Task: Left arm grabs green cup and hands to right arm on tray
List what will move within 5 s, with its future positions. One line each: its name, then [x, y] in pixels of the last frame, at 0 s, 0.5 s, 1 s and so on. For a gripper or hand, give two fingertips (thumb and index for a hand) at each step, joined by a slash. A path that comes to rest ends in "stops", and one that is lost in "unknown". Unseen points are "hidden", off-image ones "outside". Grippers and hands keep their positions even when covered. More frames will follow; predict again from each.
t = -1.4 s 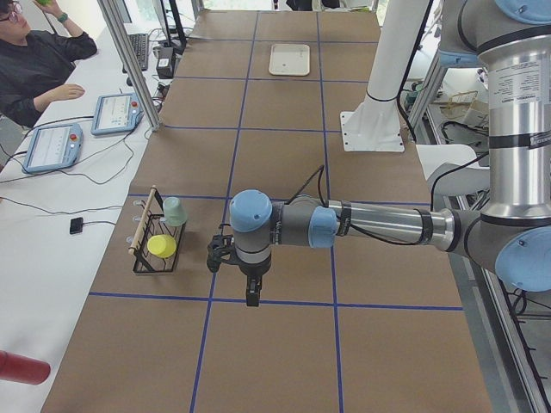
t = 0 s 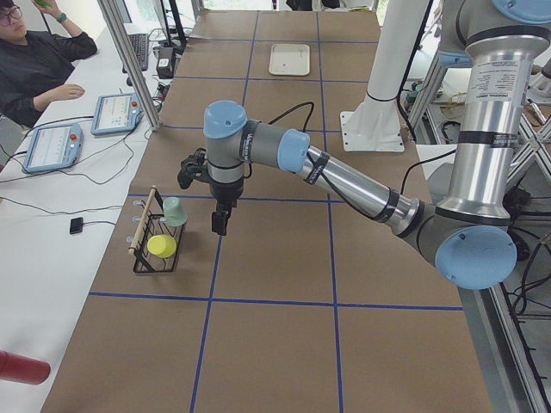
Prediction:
robot's left gripper: [223, 234]/[233, 208] [210, 207]/[218, 183] [188, 207]/[192, 183] [181, 204]/[185, 183] [185, 203]/[187, 184] [183, 212]/[186, 192] [180, 215]/[183, 196] [178, 216]/[181, 197] [174, 217]/[178, 199] [172, 217]/[176, 199] [169, 218]/[174, 200]

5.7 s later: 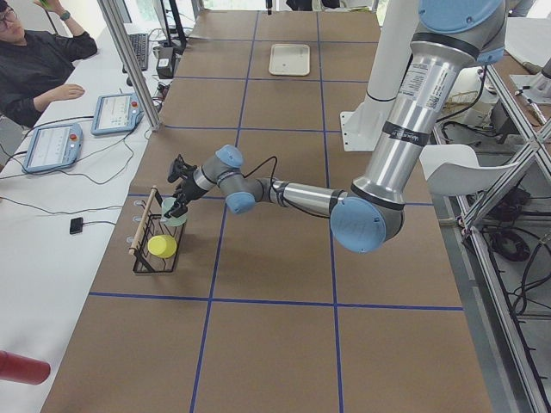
pale green cup: [174, 212] [169, 205] [164, 197] [159, 188] [153, 177] [152, 171] hidden hidden hidden hidden [261, 46]
robot's left gripper: [167, 216]/[170, 203] [160, 210]/[163, 197] [157, 204]/[161, 190] [151, 193]/[155, 178] [145, 183]/[149, 167] [148, 177]/[148, 159] [175, 151]/[169, 132] [213, 119]/[206, 102] [236, 91]/[225, 77] [248, 72]/[235, 61] [258, 59]/[243, 50]
robot's right gripper: [270, 14]/[268, 8] [270, 14]/[268, 8] [270, 14]/[268, 8] [269, 14]/[267, 8] [257, 12]/[254, 5] [239, 9]/[239, 5] [231, 18]/[235, 21] [236, 22]/[241, 29] [248, 21]/[251, 32] [261, 19]/[260, 34] [269, 23]/[267, 41]

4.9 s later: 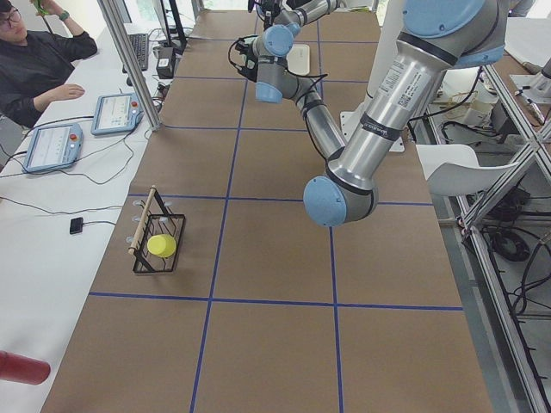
pale green cup: [260, 46] [263, 43] [265, 39] [267, 37] [268, 38] [269, 38] stops
robot's left gripper: [257, 62]/[242, 53] [261, 52]/[246, 45] [266, 49]/[250, 42] [269, 50]/[253, 44] [270, 52]/[254, 46] [272, 51]/[257, 45] [275, 51]/[260, 45] stops
robot's right gripper: [268, 22]/[266, 39] [273, 30]/[270, 47] [274, 33]/[271, 49] [273, 34]/[270, 49] [272, 35]/[269, 49] [272, 35]/[269, 49] [271, 37]/[268, 50] [271, 38]/[268, 50] [270, 41]/[268, 48] stops

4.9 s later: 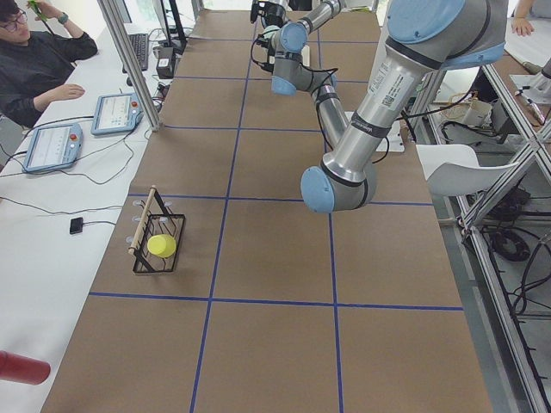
pale green cup: [273, 36] [273, 37] [272, 38] [268, 40] [261, 41] [255, 43] [241, 42] [232, 40] hidden hidden hidden
seated person's left-in-image raised hand: [36, 17]/[31, 5] [36, 18]/[31, 6] [36, 18]/[30, 6] [36, 18]/[30, 6] [36, 19]/[30, 7] [35, 19]/[29, 7] [35, 18]/[30, 5] [35, 17]/[32, 5] [33, 17]/[34, 6] [32, 17]/[36, 7] [37, 13]/[42, 4]
robot's left gripper: [278, 51]/[263, 45] [278, 51]/[263, 45] [278, 52]/[263, 46] [281, 53]/[260, 44] [281, 54]/[259, 46] [280, 54]/[259, 45] [271, 58]/[252, 43] [255, 71]/[243, 49] [238, 86]/[232, 62] [220, 99]/[218, 77] [215, 115]/[215, 96]
robot's right gripper: [269, 43]/[269, 47] [269, 45]/[268, 47] [269, 45]/[269, 47] [269, 46]/[269, 47] [267, 45]/[267, 46] [255, 45]/[255, 45] [237, 40]/[237, 41] [230, 32]/[230, 32] [233, 26]/[232, 26] [244, 27]/[243, 27] [257, 32]/[257, 31]

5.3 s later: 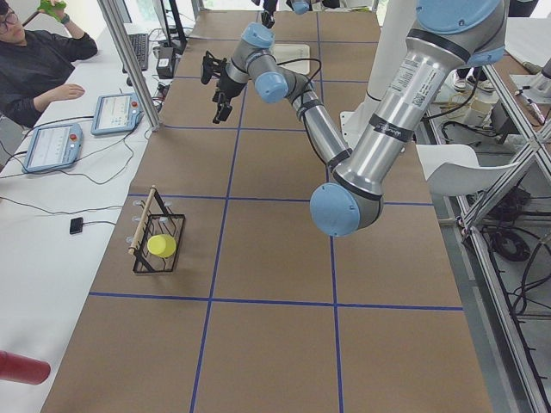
pale green cup: hidden [274, 43] [279, 45] [283, 48] [287, 51] stops
seated person's left-in-image raised hand: [40, 10]/[47, 3] [29, 15]/[32, 5] [29, 15]/[31, 6] [28, 16]/[30, 8] [40, 10]/[46, 3] [40, 11]/[45, 3] [39, 12]/[43, 4] [37, 13]/[41, 5] [35, 12]/[38, 3] [43, 12]/[47, 3] [49, 11]/[54, 3]
robot's left gripper: [215, 123]/[215, 103] [215, 135]/[216, 116] [215, 148]/[218, 131] [217, 157]/[220, 139] [218, 158]/[221, 140] [217, 158]/[220, 140] [217, 159]/[220, 141] [212, 175]/[220, 157] [211, 203]/[224, 186] [219, 241]/[229, 217] [221, 275]/[231, 246]
robot's right gripper: [264, 34]/[264, 34] [273, 36]/[273, 36] [277, 38]/[277, 37] [280, 42]/[280, 42] [283, 45]/[282, 45] [285, 47]/[281, 44] [284, 39]/[276, 34] [276, 29]/[270, 24] [268, 7]/[261, 1] outside outside

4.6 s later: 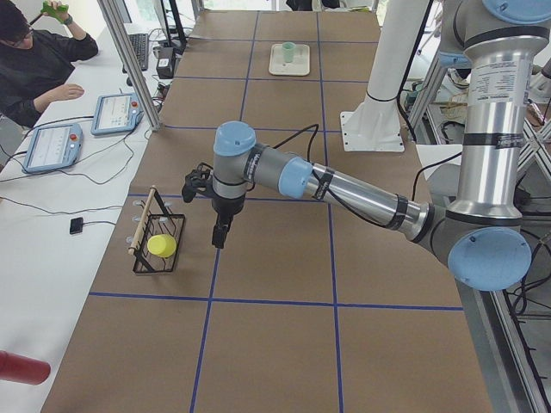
seated person's left-in-image raised hand: [44, 12]/[49, 3] [50, 11]/[56, 2] [49, 12]/[54, 3] [35, 17]/[37, 8] [58, 14]/[61, 5] [51, 13]/[55, 4] [47, 12]/[52, 4] [47, 12]/[52, 3] [47, 11]/[52, 3] [53, 13]/[58, 4] [60, 15]/[65, 6]
robot's left gripper: [220, 248]/[229, 223] [223, 280]/[232, 251] [232, 300]/[240, 269] [237, 302]/[242, 271] [237, 302]/[242, 270] [237, 301]/[242, 270] [237, 300]/[242, 268] [240, 299]/[244, 268] [241, 300]/[245, 269] [243, 304]/[246, 272] [245, 308]/[247, 277]

